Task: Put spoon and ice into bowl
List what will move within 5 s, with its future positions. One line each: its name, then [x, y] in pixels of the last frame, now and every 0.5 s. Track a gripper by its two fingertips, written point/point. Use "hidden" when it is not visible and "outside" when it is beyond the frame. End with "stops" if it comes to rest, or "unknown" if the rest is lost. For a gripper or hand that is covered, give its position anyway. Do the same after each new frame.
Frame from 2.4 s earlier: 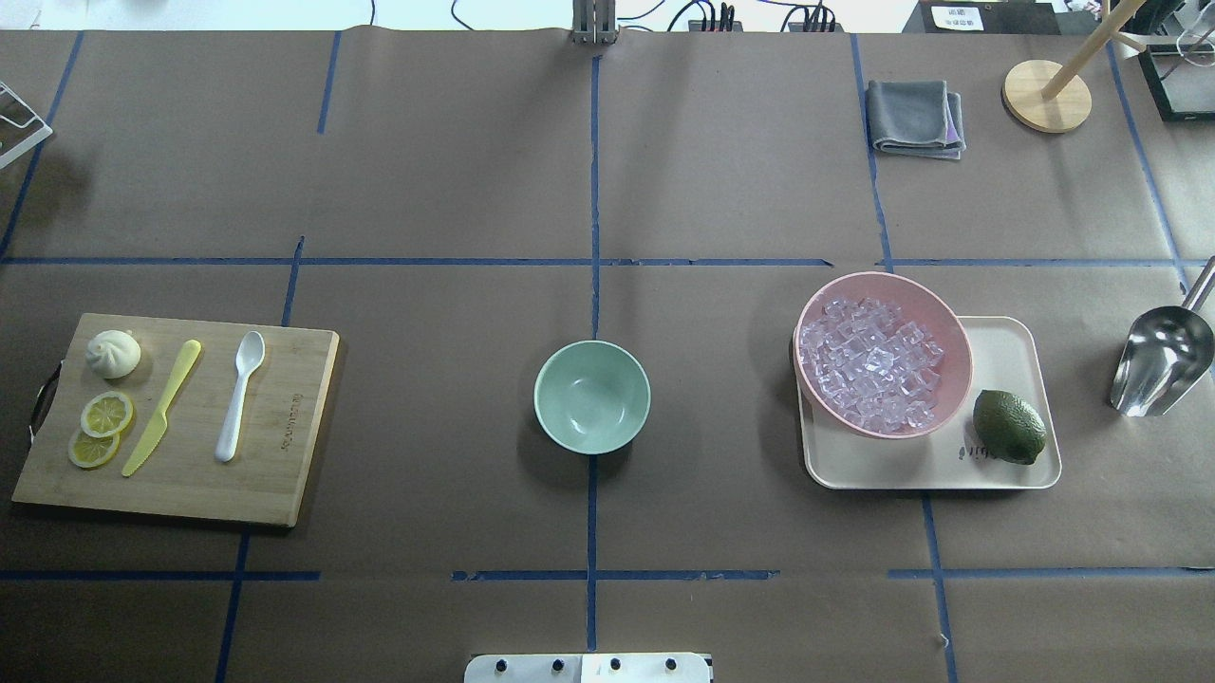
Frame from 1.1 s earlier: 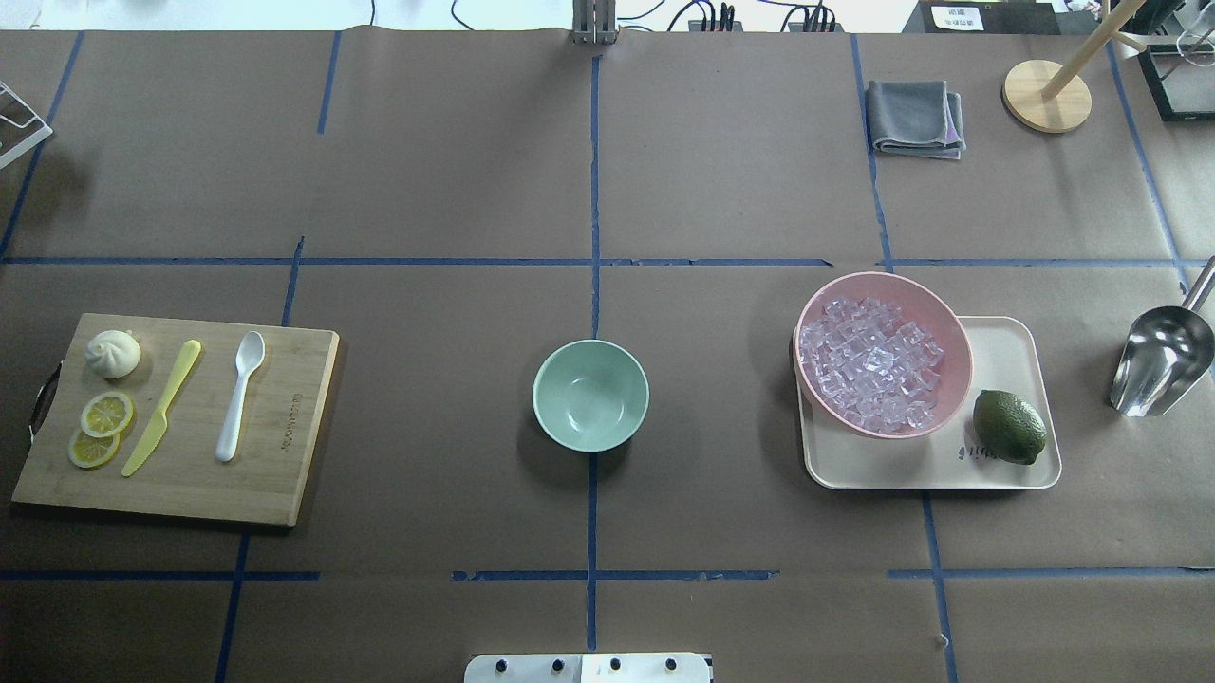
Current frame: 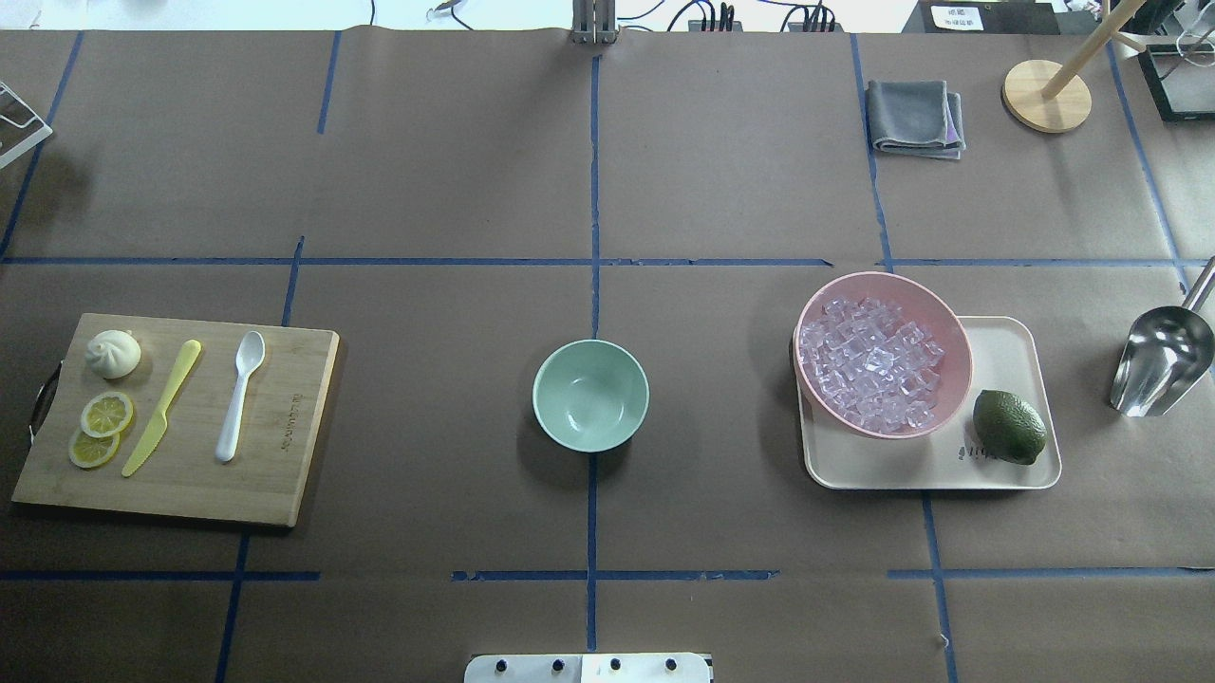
white plastic spoon: [239, 395] [239, 395] [239, 395] [239, 395] [239, 395] [239, 395] [240, 395] [248, 397] [356, 379] [475, 376] [557, 380]
robot's left gripper: outside [91, 374]/[166, 392] [182, 377]/[255, 394] [206, 377]/[277, 392] [203, 383]/[273, 397] [208, 387]/[270, 398] [231, 395]/[257, 400] [243, 397]/[255, 399] [321, 378]/[333, 379] [488, 375]/[501, 375] [560, 384]/[573, 384]

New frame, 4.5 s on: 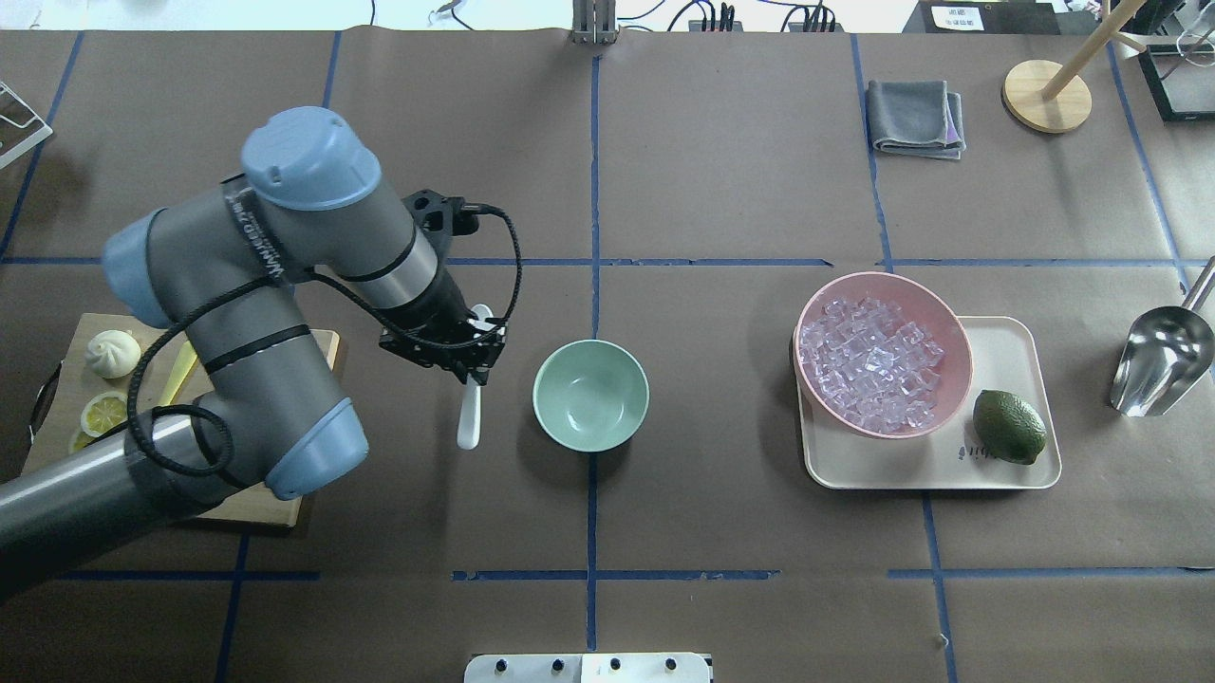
white plastic spoon: [475, 376] [557, 380] [575, 404] [577, 410] [579, 416] stops
robot's left gripper: [488, 375]/[501, 375] [560, 384]/[573, 384] [568, 396]/[582, 397] [547, 394]/[607, 394] [523, 360]/[585, 354] [435, 333]/[498, 323] [417, 330]/[484, 319] stops
robot's right gripper: outside outside outside outside [1168, 277]/outside [1011, 281]/[1091, 289] [900, 320]/[982, 334] [845, 345]/[916, 360] [844, 355]/[913, 370] [844, 361]/[907, 374] [858, 366]/[885, 372]

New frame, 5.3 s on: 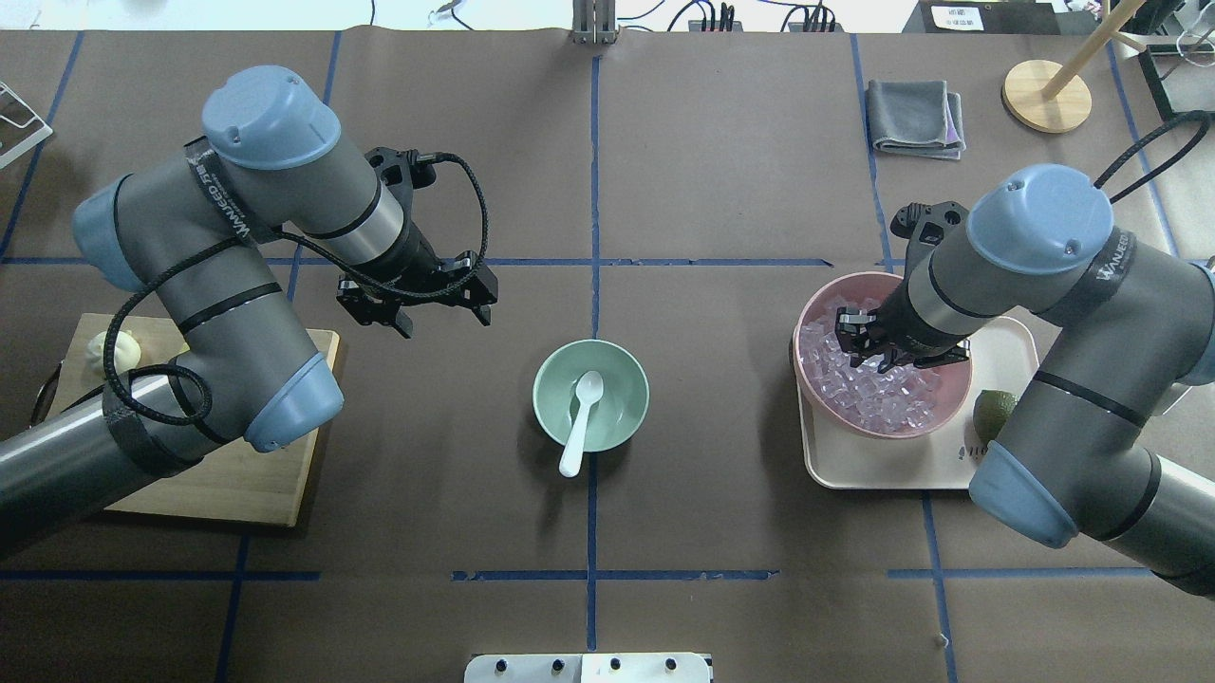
clear ice cube: [871, 362] [761, 365] [628, 376] [610, 376] [592, 376] stops
robot's left gripper: [412, 331]/[483, 319] [412, 330]/[484, 319] [403, 333]/[476, 322] [400, 335]/[474, 323] [397, 333]/[470, 321] [309, 338]/[383, 330] [107, 328]/[183, 334] outside outside outside outside
robot's right gripper: [856, 362]/[878, 367] [754, 364]/[776, 369] [631, 378]/[653, 384] [597, 382]/[621, 389] [586, 364]/[641, 381] [752, 281]/[826, 311] [1029, 234]/[1102, 247] outside outside outside outside

